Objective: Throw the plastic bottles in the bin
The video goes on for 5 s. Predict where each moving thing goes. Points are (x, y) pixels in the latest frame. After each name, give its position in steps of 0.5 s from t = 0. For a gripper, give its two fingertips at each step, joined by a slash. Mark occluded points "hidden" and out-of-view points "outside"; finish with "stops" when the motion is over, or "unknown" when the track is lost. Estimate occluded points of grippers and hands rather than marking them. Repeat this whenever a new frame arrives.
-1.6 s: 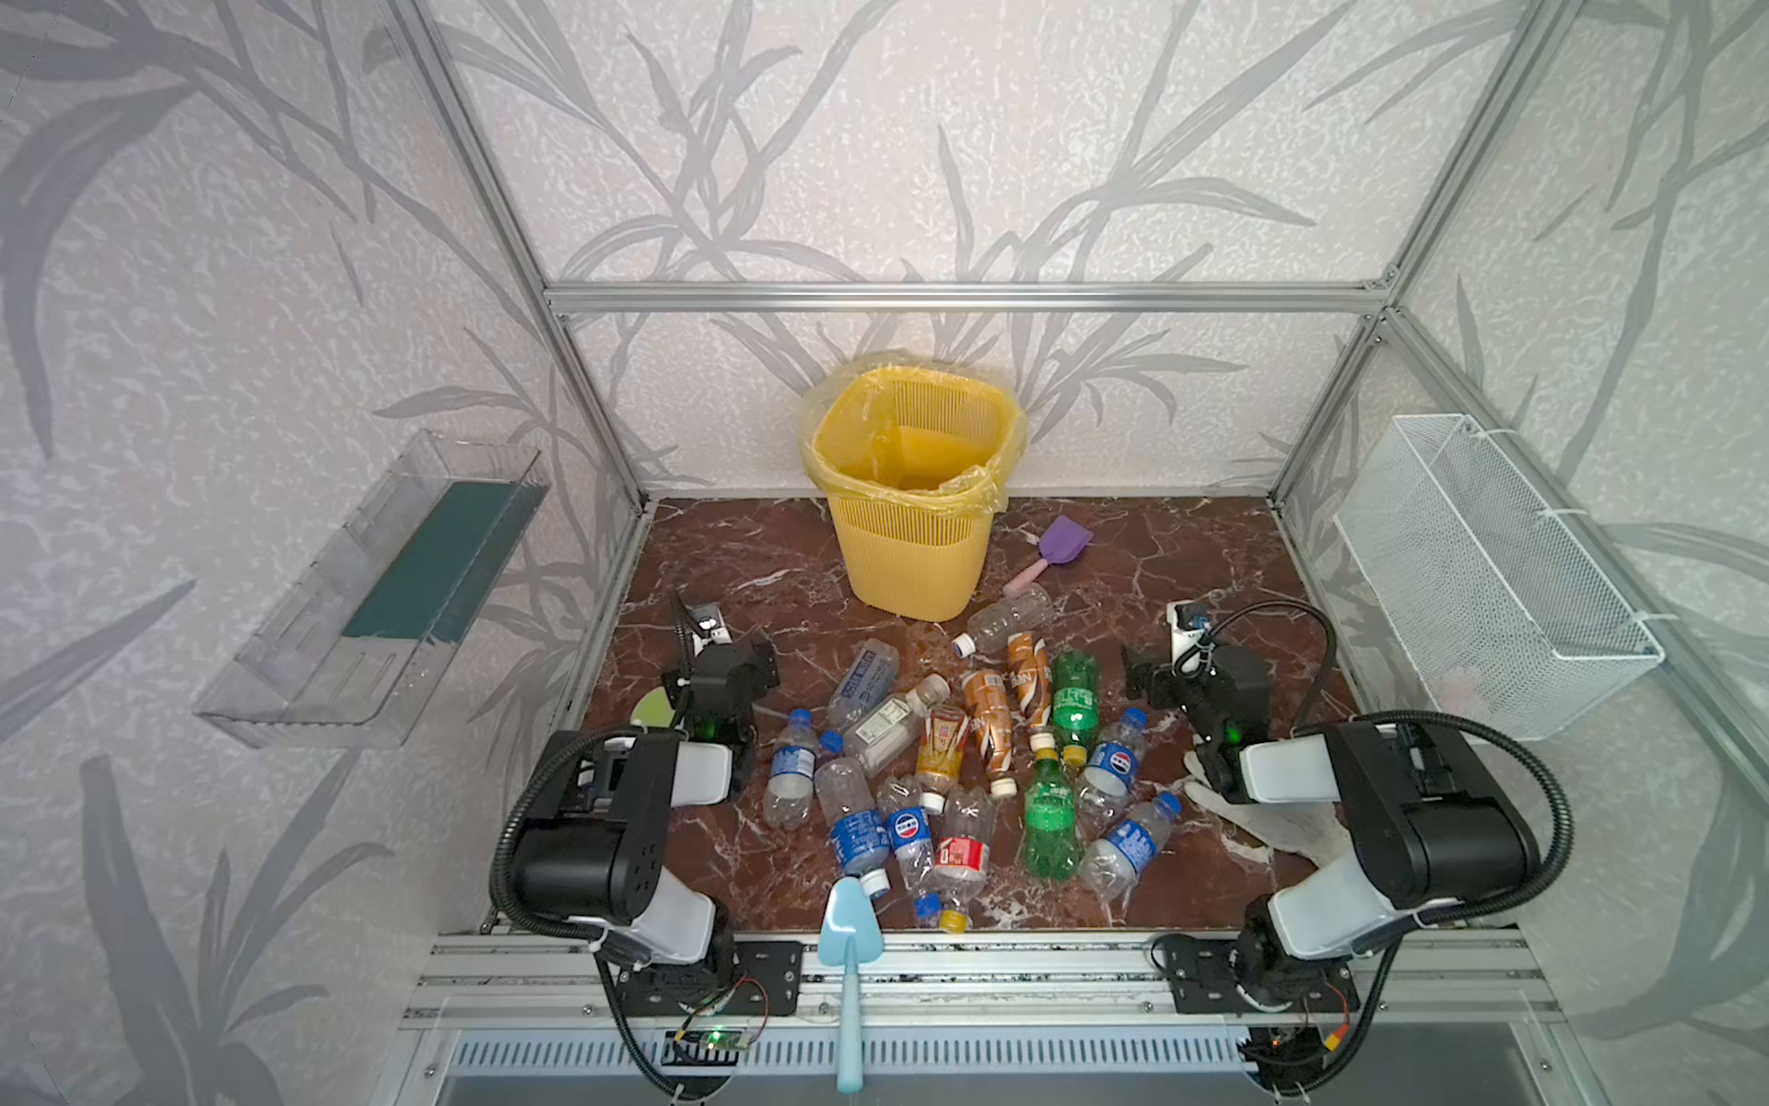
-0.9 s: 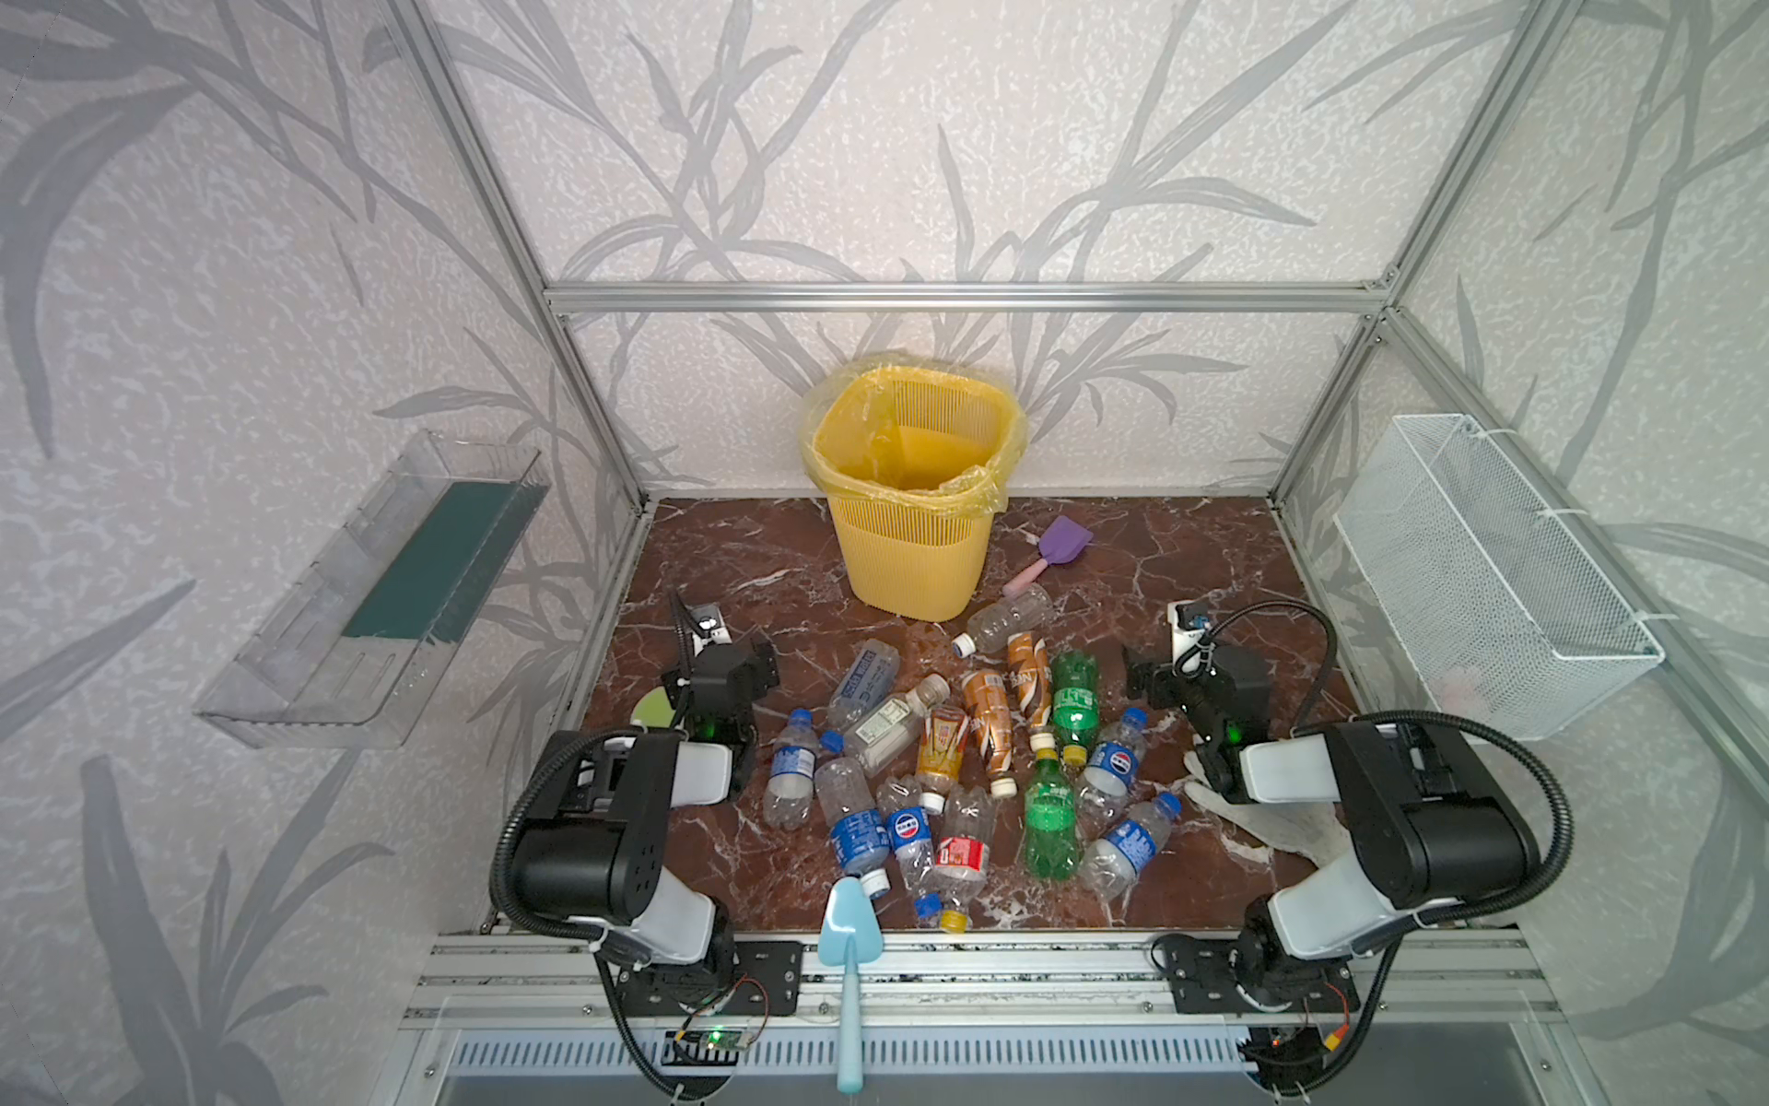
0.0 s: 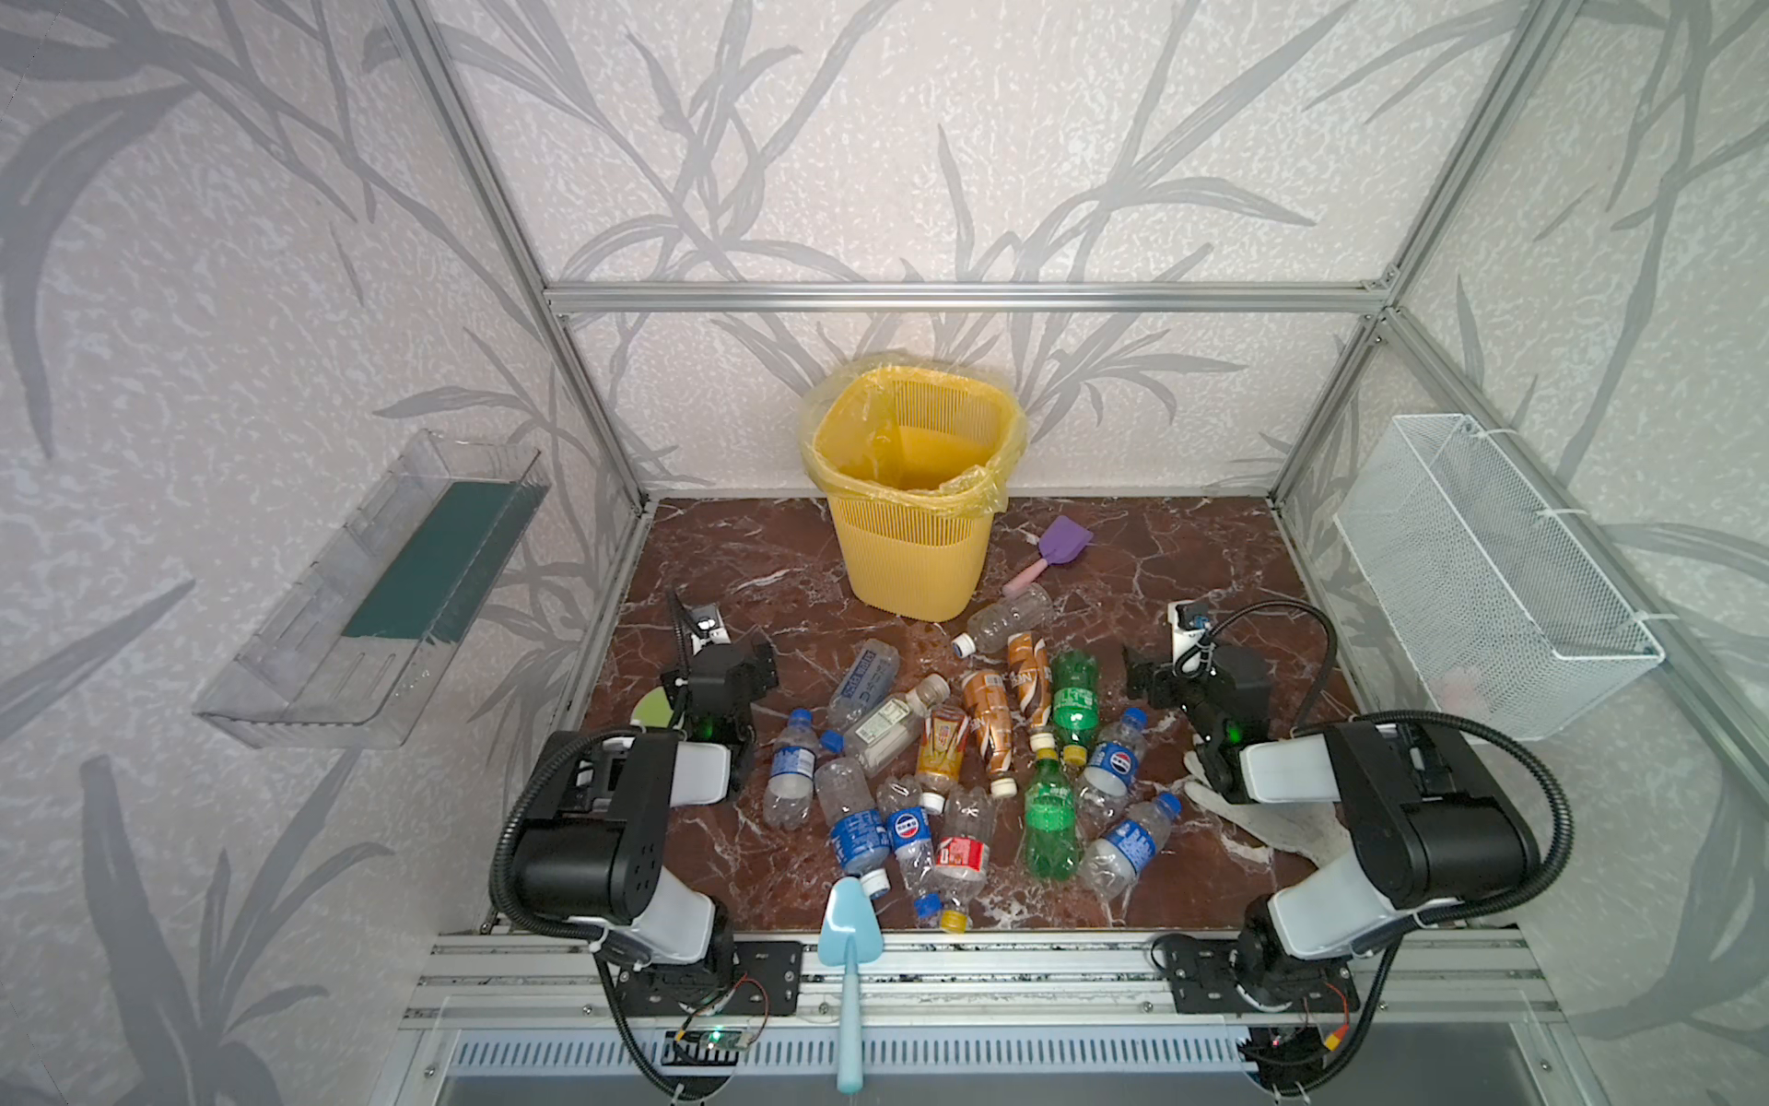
clear water bottle with blue cap: (1128, 846) (1128, 846) (1128, 846) (1128, 846) (1128, 846) (1126, 851) (1127, 844) (1132, 828) (1111, 763) (1042, 567) hidden
robot's left gripper: (682, 656)/(748, 640) (660, 623)/(726, 602) (712, 638)/(765, 614) (720, 724)/(775, 701) (730, 737)/(784, 714) (729, 736)/(783, 713) (727, 735)/(782, 711) (736, 731)/(789, 707) (735, 727)/(789, 703) (734, 716)/(786, 690) (724, 713)/(778, 686)
robot's right gripper: (1126, 646)/(1187, 636) (1167, 592)/(1228, 591) (1145, 653)/(1189, 675) (1122, 799)/(1180, 828) (1107, 822)/(1168, 854) (1103, 831)/(1156, 860) (1112, 839)/(1150, 857) (1121, 824)/(1152, 835) (1089, 758)/(1118, 764) (962, 341)/(1010, 359) (1012, 435)/(1074, 452)

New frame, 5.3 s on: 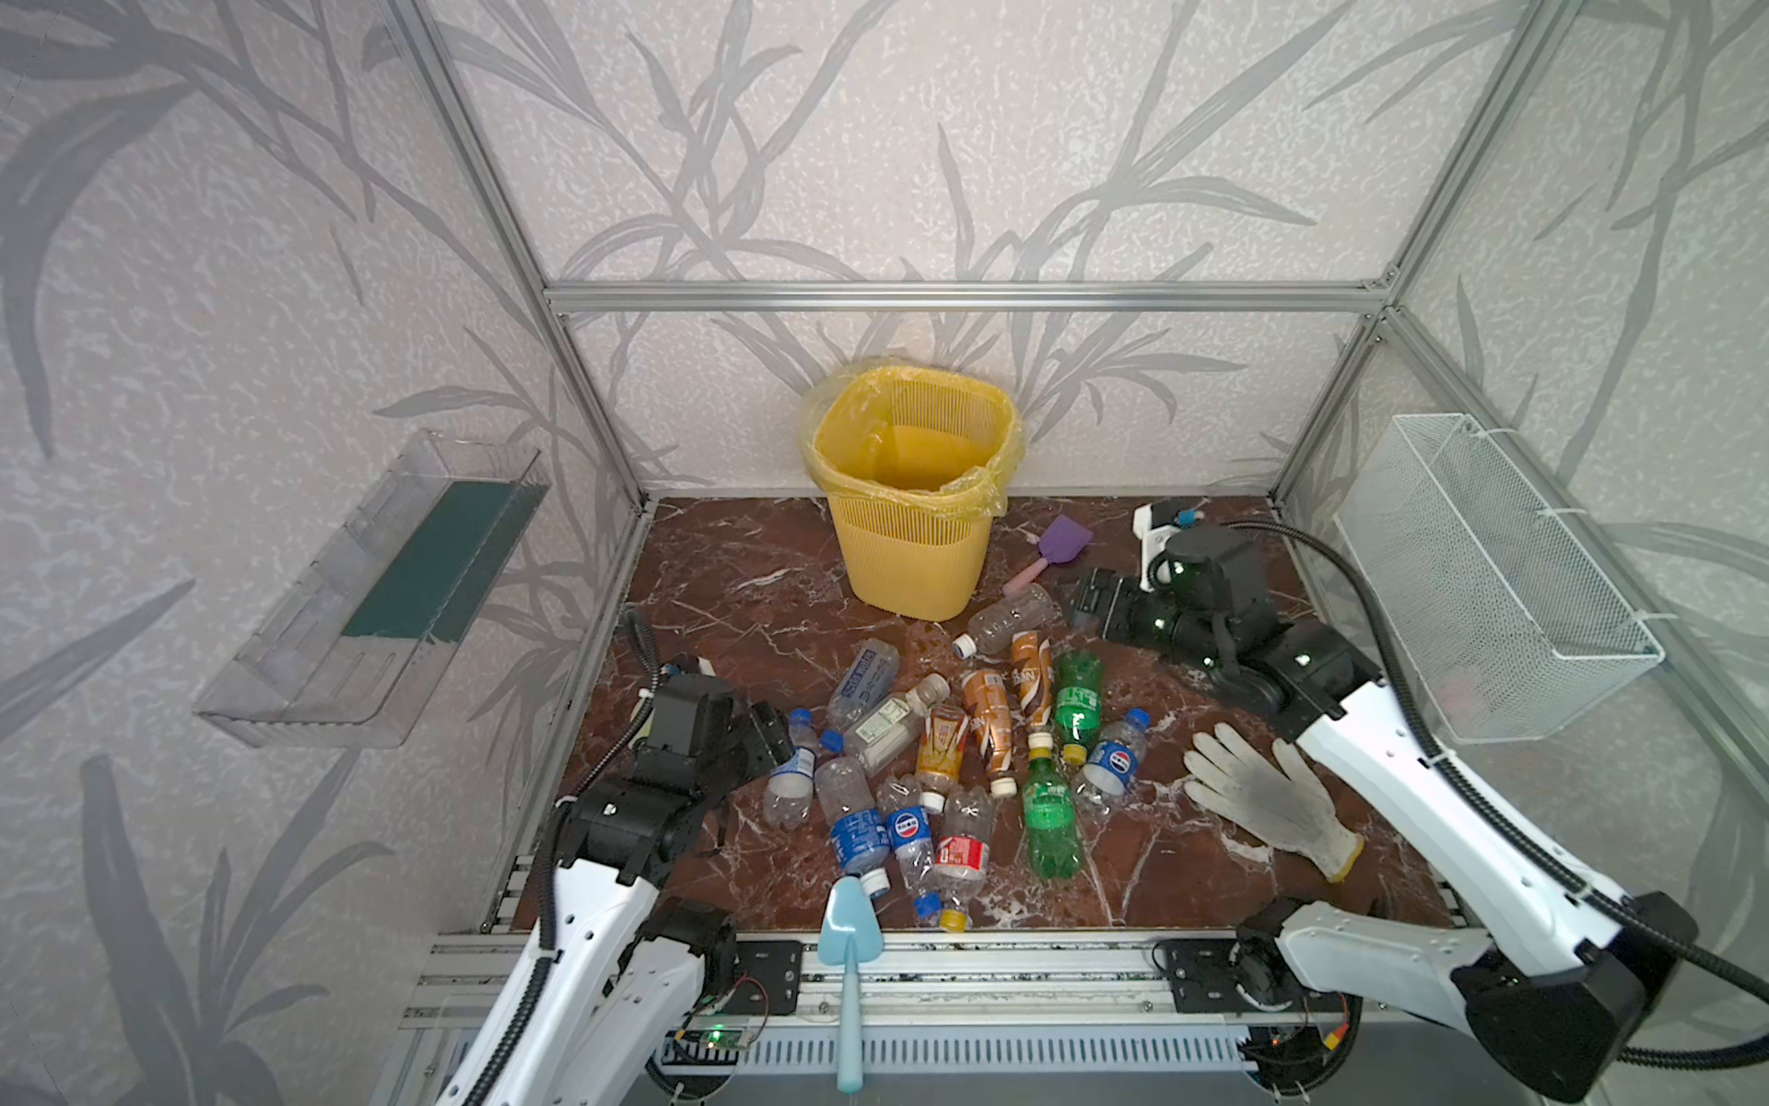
clear water bottle with blue cap: (791, 769) (791, 769) (791, 769) (791, 769) (790, 770) (785, 782) (785, 782) (791, 768) (846, 506) (911, 430) hidden
robot's left gripper: (731, 748)/(785, 720) (740, 771)/(794, 742) (751, 776)/(807, 747) (765, 786)/(819, 760) (762, 789)/(810, 766) (759, 802)/(806, 778) (757, 804)/(806, 778) (764, 797)/(802, 777) (792, 659)/(827, 640) (832, 345)/(889, 309) (751, 604)/(815, 580)
robot's right gripper: (1051, 592)/(1109, 606) (1035, 712)/(1090, 727) (1022, 717)/(1076, 733) (1024, 723)/(1078, 740) (1028, 724)/(1082, 741) (1029, 725)/(1082, 741) (1030, 729)/(1083, 745) (1033, 727)/(1085, 743) (1040, 721)/(1092, 738) (1059, 720)/(1113, 739) (1065, 718)/(1120, 737)

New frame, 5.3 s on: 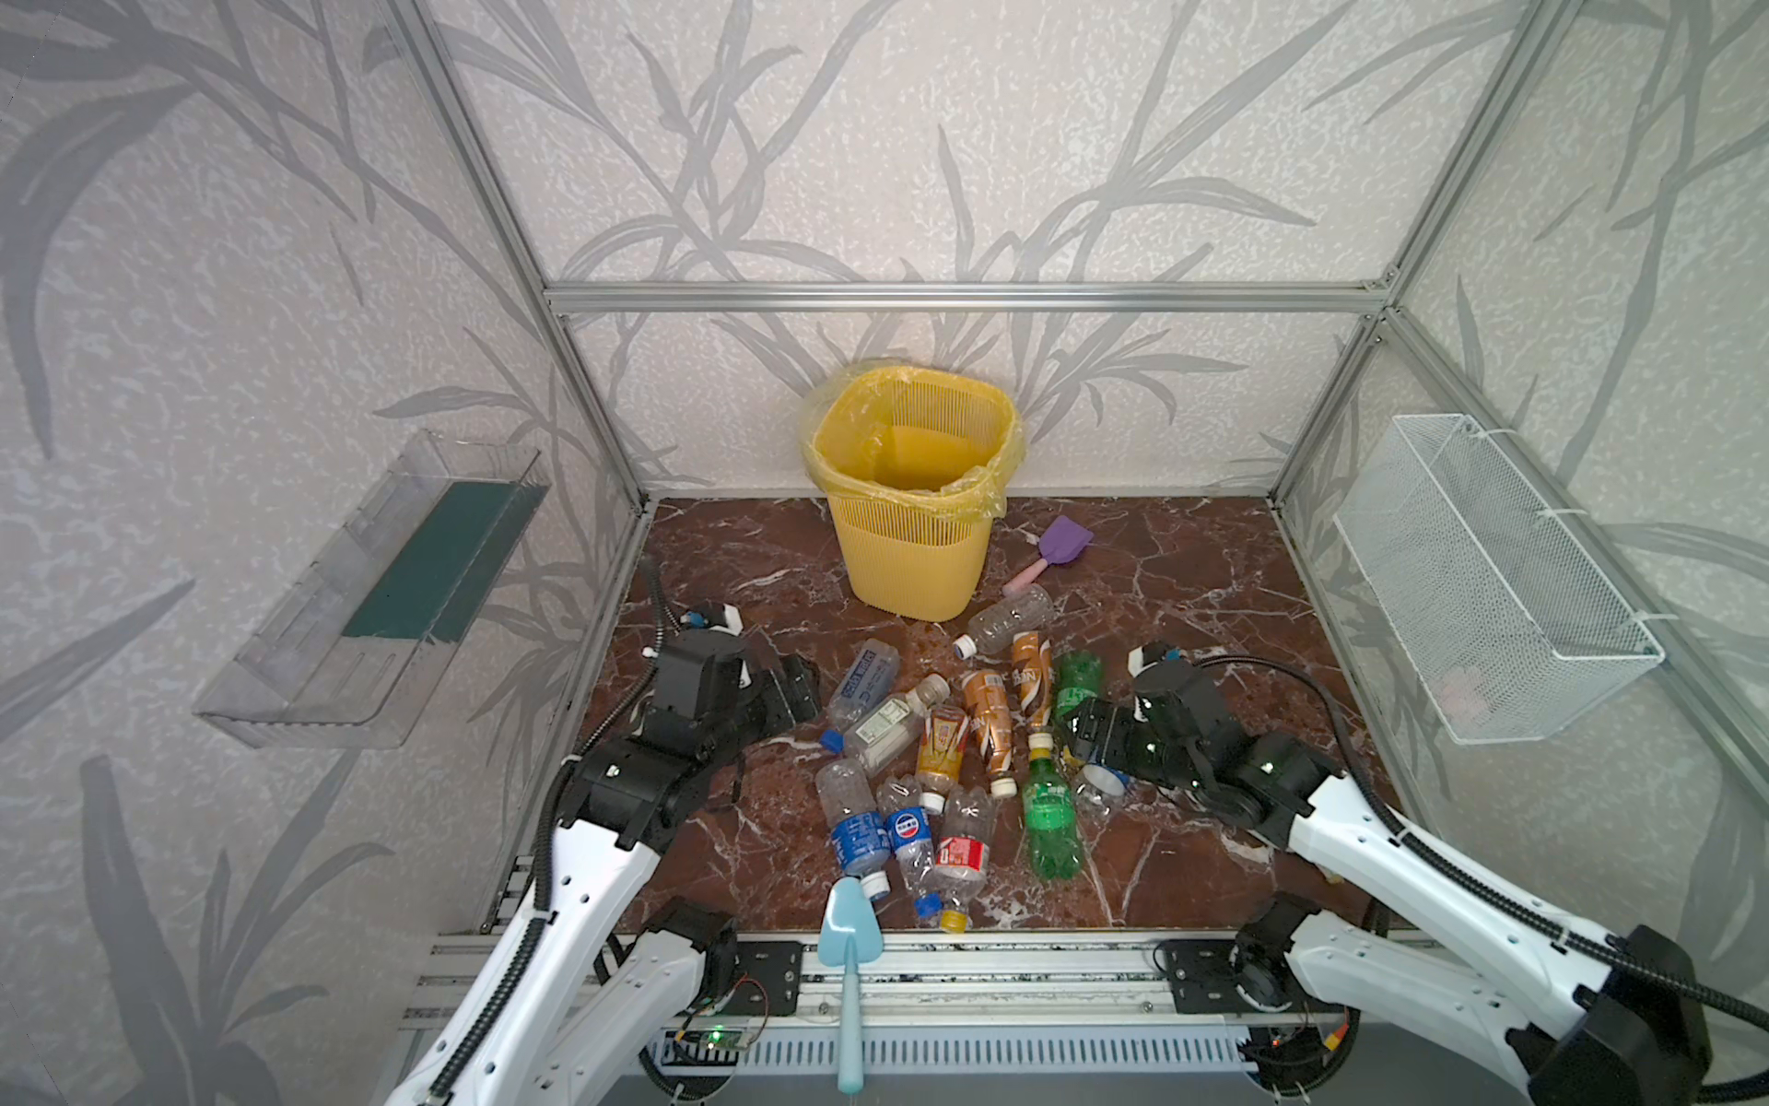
blue-label bottle with blue cap: (1108, 771) (1108, 771) (1108, 771) (1108, 771) (1108, 771) (1114, 769) (1127, 764) (1132, 763) (1091, 603) (1020, 337) hidden
robot's right gripper: (1064, 721)/(1119, 740) (1077, 728)/(1134, 749) (1105, 731)/(1160, 762) (1097, 743)/(1147, 776) (1092, 745)/(1137, 776) (1096, 751)/(1133, 776) (1107, 758)/(1133, 777) (1115, 758)/(1140, 775) (1098, 713)/(1119, 728) (989, 323)/(1020, 352) (1064, 431)/(1110, 458)

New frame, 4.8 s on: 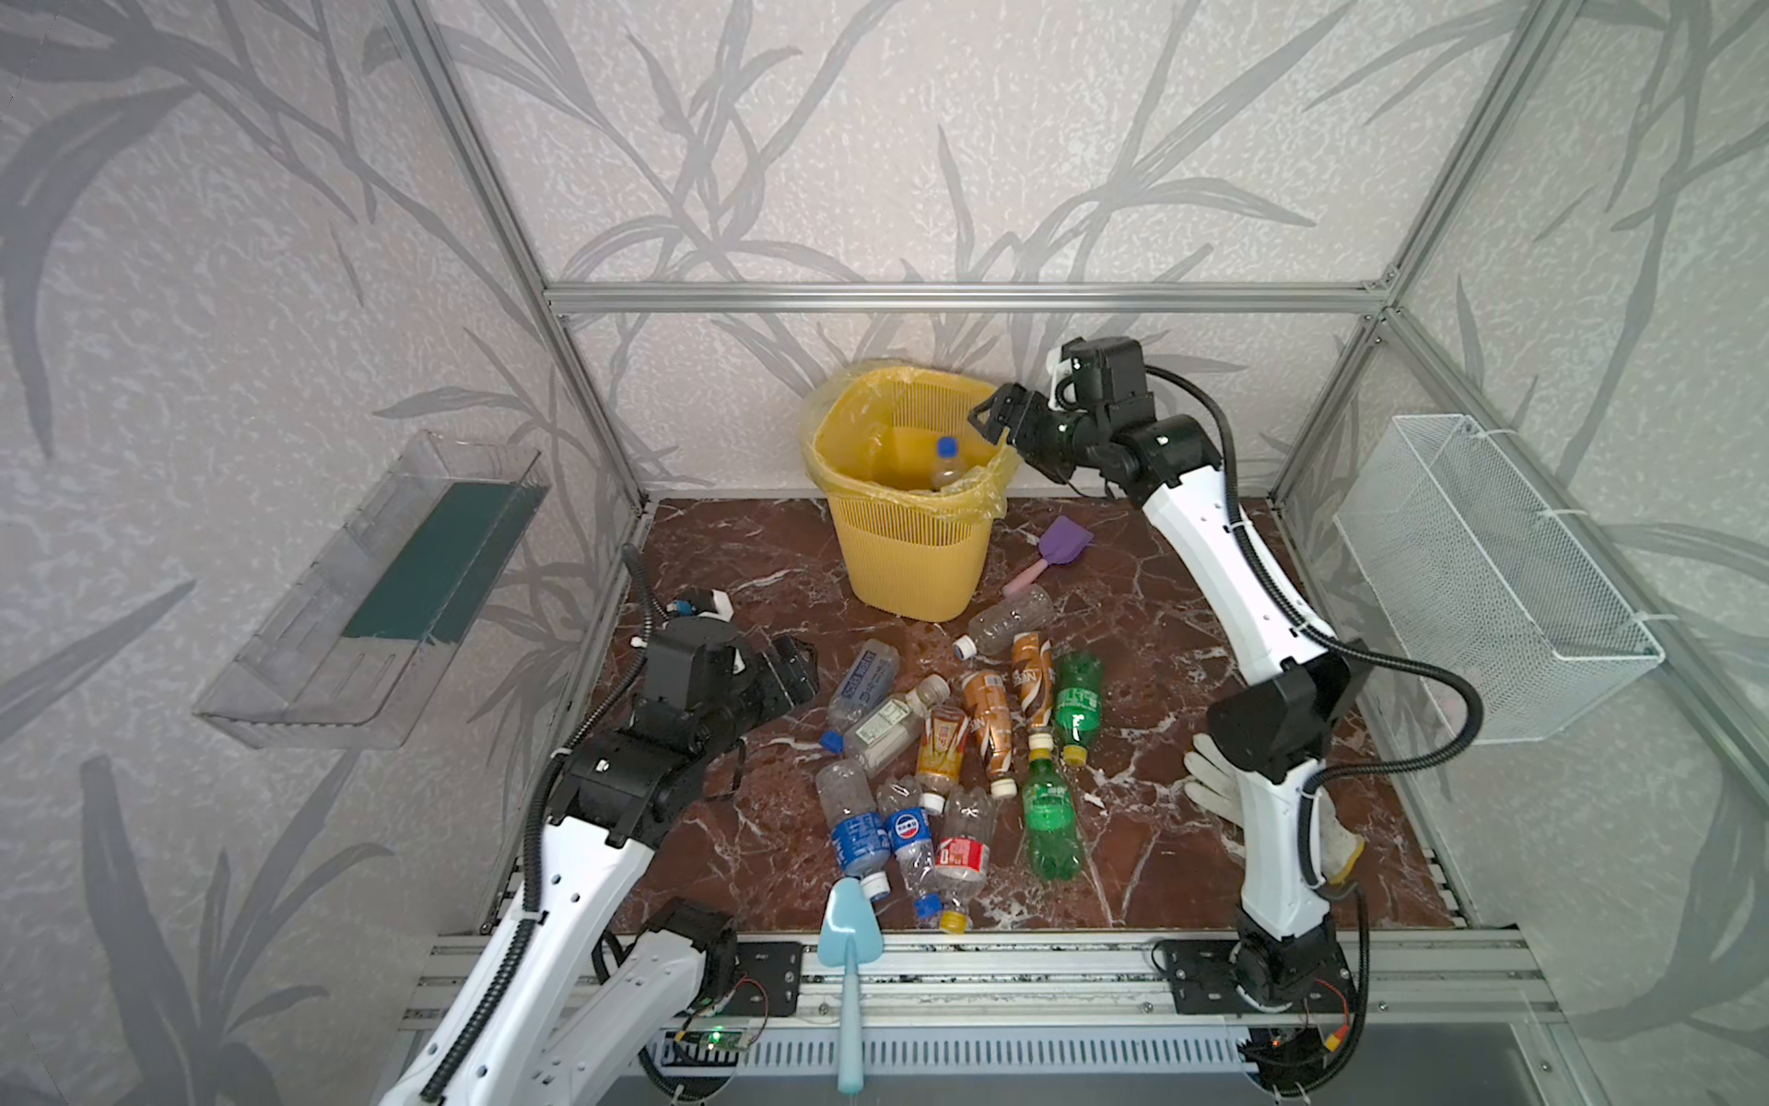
blue-label bottle with white cap: (851, 821) (851, 821) (851, 821) (851, 821) (851, 821) (851, 821) (847, 818) (844, 733) (901, 409) hidden hidden
Pepsi bottle with blue cap: (909, 841) (909, 841) (909, 841) (909, 841) (909, 841) (909, 841) (906, 842) (881, 848) stops
robot's left gripper: (754, 677)/(813, 649) (763, 717)/(819, 688) (777, 763)/(826, 735) (805, 793)/(853, 766) (819, 822)/(868, 795) (827, 824)/(872, 797) (823, 812)/(856, 793) (811, 743)/(844, 724) (814, 335)/(885, 302) (741, 571)/(812, 549) (763, 715)/(824, 691)
robot's right gripper: (971, 413)/(1017, 442) (1081, 567)/(1122, 589) (1068, 708)/(1112, 732) (1066, 714)/(1109, 737) (1065, 714)/(1108, 737) (1065, 715)/(1107, 739) (1066, 717)/(1107, 740) (1067, 718)/(1108, 740) (1081, 703)/(1122, 726) (1082, 711)/(1124, 735) (1084, 723)/(1126, 747)

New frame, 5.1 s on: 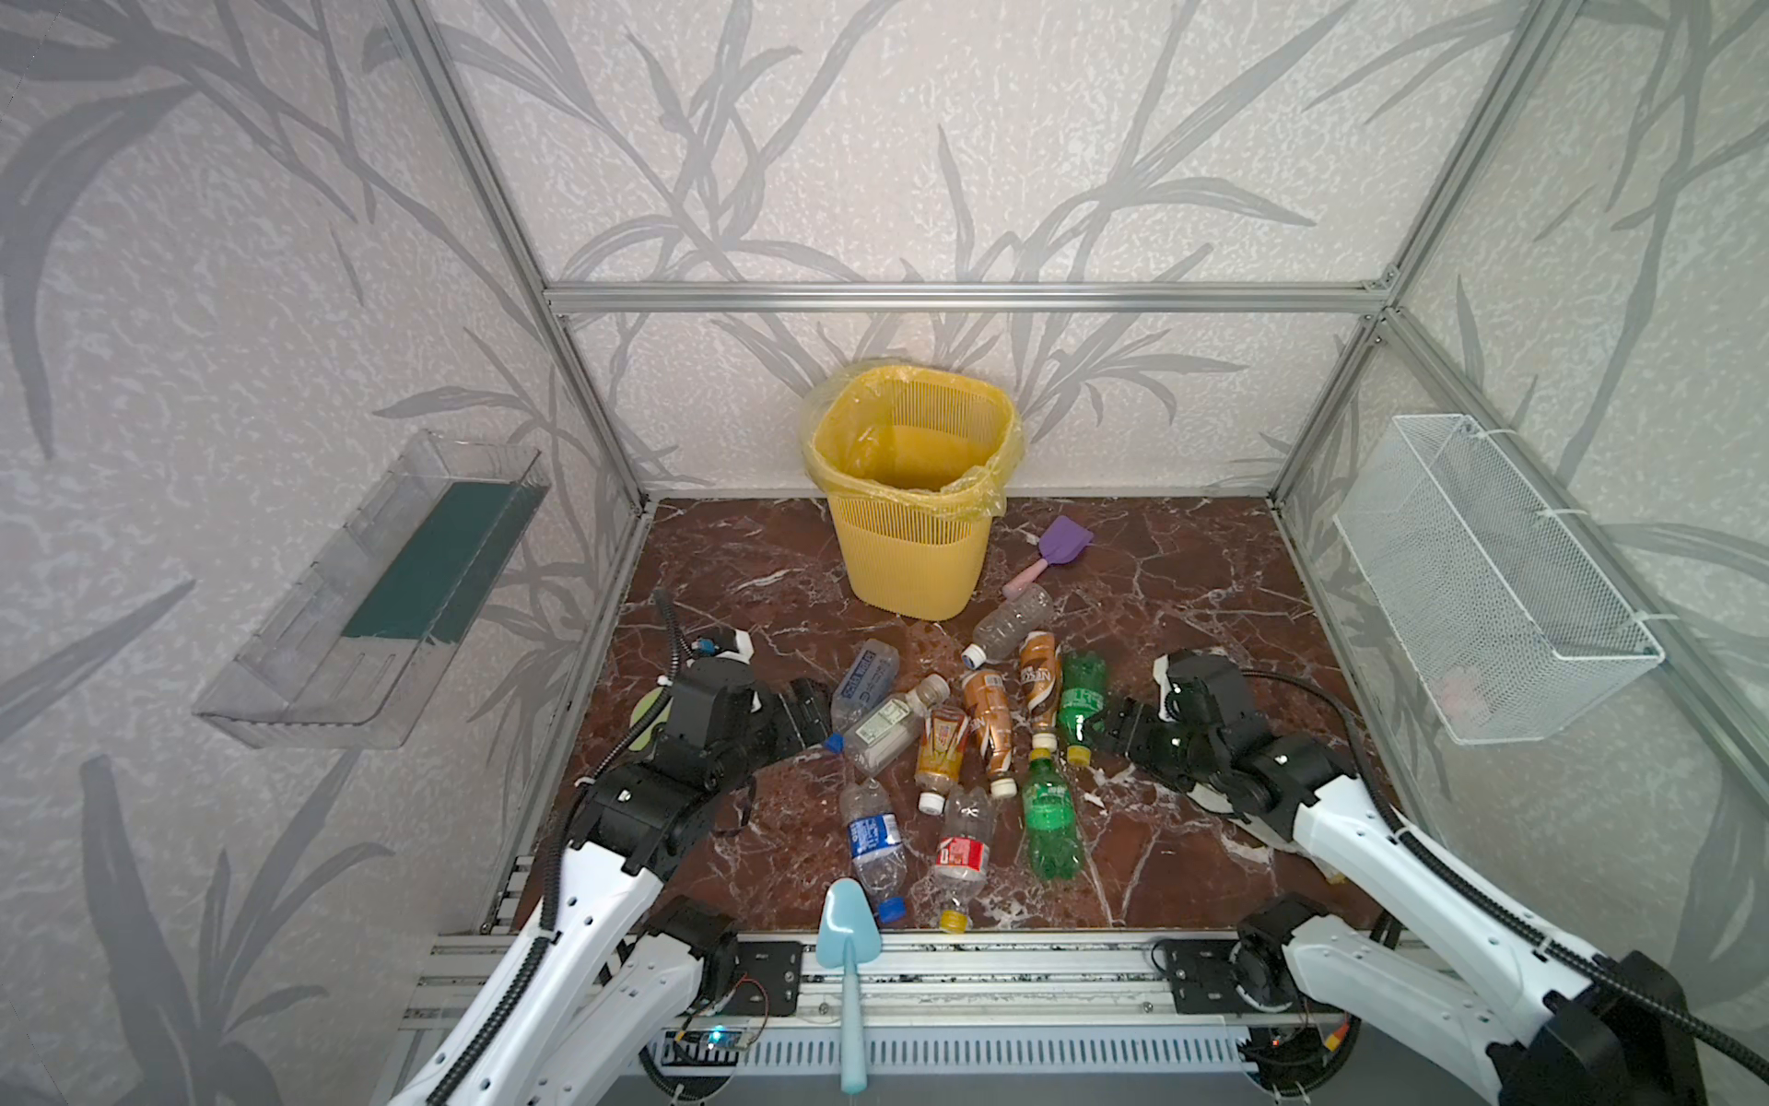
green bottle with yellow cap: (1081, 705) (1081, 705) (1081, 705) (1083, 706) (1100, 718) (1100, 699) (1014, 401) hidden hidden hidden hidden
robot's left gripper: (768, 715)/(827, 691) (776, 722)/(833, 697) (777, 726)/(834, 700) (777, 728)/(833, 702) (777, 728)/(833, 703) (780, 731)/(836, 705) (785, 696)/(842, 670) (773, 723)/(830, 696) (766, 735)/(823, 709) (779, 749)/(834, 724) (817, 788)/(870, 770)
robot's right gripper: (1087, 726)/(1130, 749) (1087, 720)/(1136, 739) (1075, 684)/(1122, 698) (1066, 691)/(1108, 703) (1084, 708)/(1118, 717) (1092, 723)/(1124, 731) (979, 332)/(1025, 350) (951, 513)/(1020, 508) (993, 584)/(1065, 565) (1083, 708)/(1142, 704) (1052, 735)/(1103, 739)

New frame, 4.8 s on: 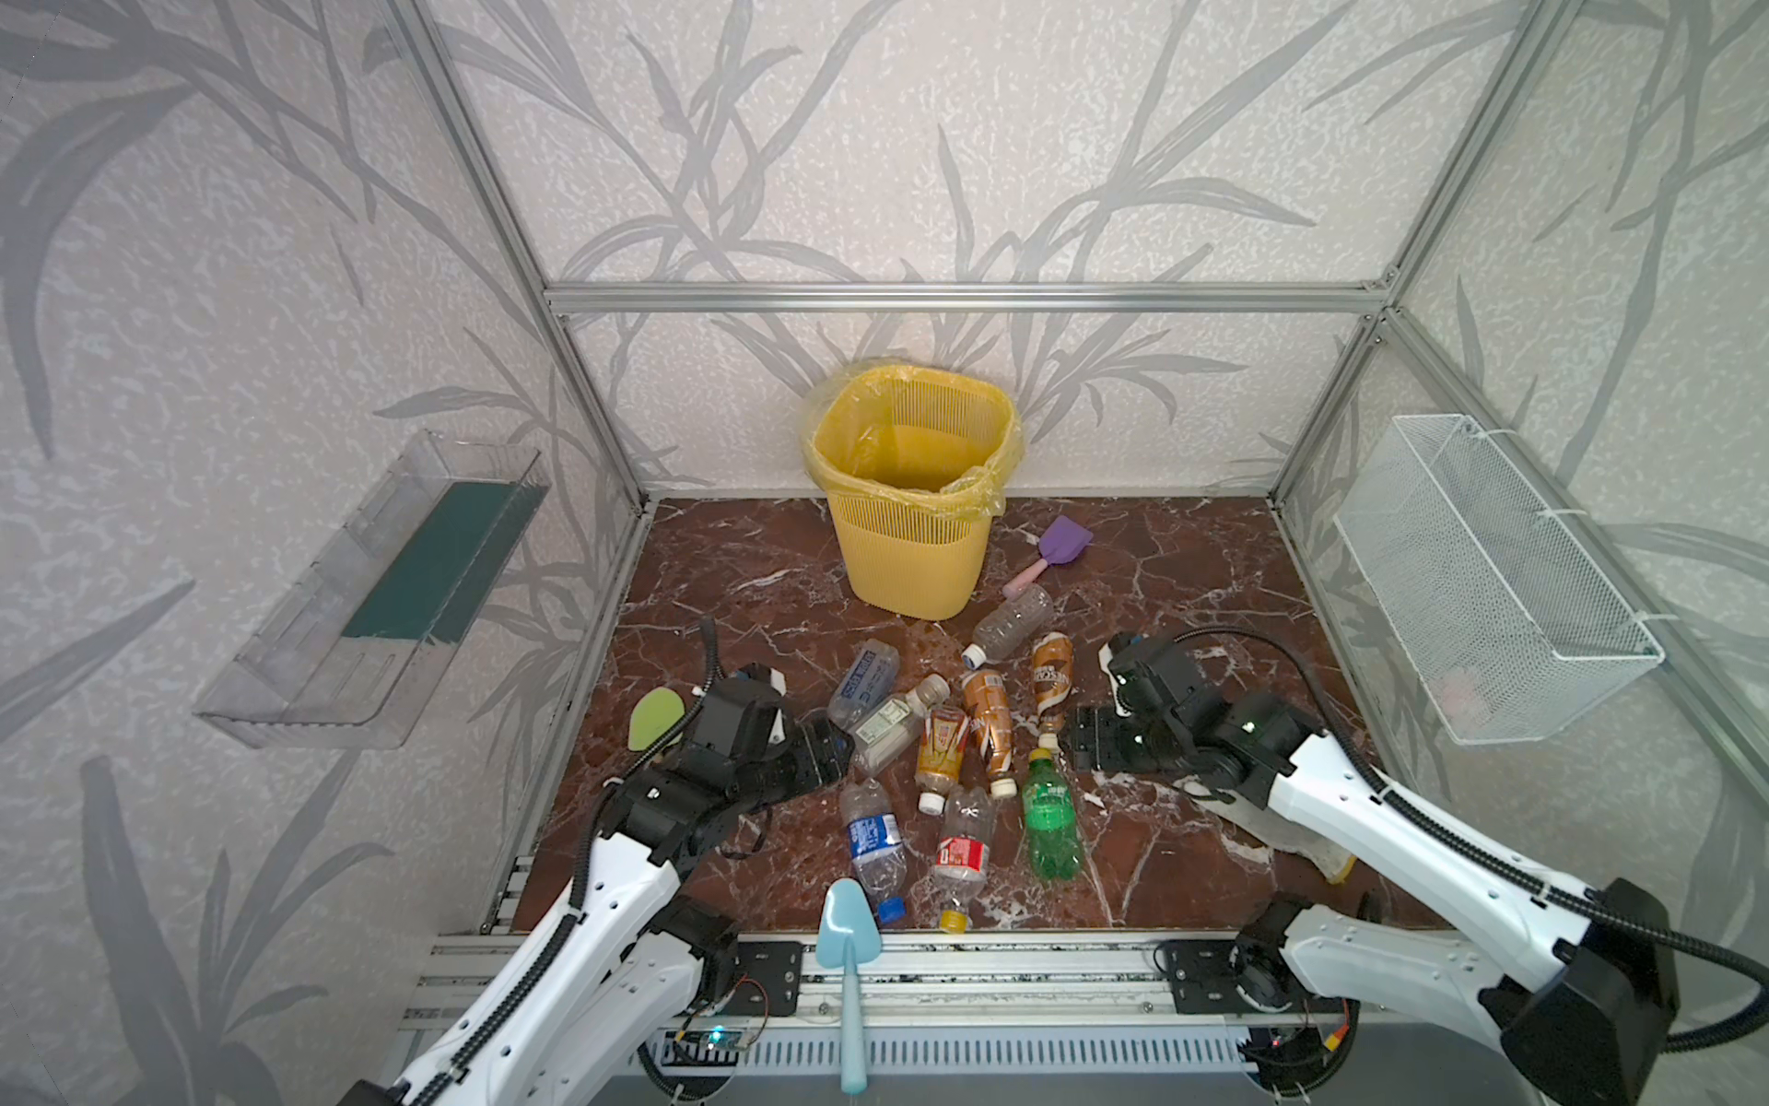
Pepsi bottle with blue cap: (874, 843) (874, 843) (874, 843) (874, 843) (876, 839) (869, 813) (860, 780) (923, 563) hidden hidden hidden
robot's left gripper: (804, 765)/(854, 744) (825, 820)/(882, 805) (839, 845)/(897, 827) (857, 838)/(908, 822) (868, 826)/(905, 814) (854, 803)/(894, 791) (840, 752)/(880, 740) (823, 356)/(893, 328) (741, 635)/(805, 609) (772, 732)/(826, 706) (801, 749)/(849, 723)
robot's right gripper: (1061, 739)/(1114, 741) (1047, 737)/(1098, 742) (1047, 740)/(1097, 746) (1057, 744)/(1106, 751) (1058, 745)/(1105, 753) (1050, 745)/(1096, 754) (1050, 750)/(1095, 760) (1071, 742)/(1116, 753) (1073, 748)/(1119, 761) (1068, 758)/(1112, 773) (1054, 778)/(1101, 792)

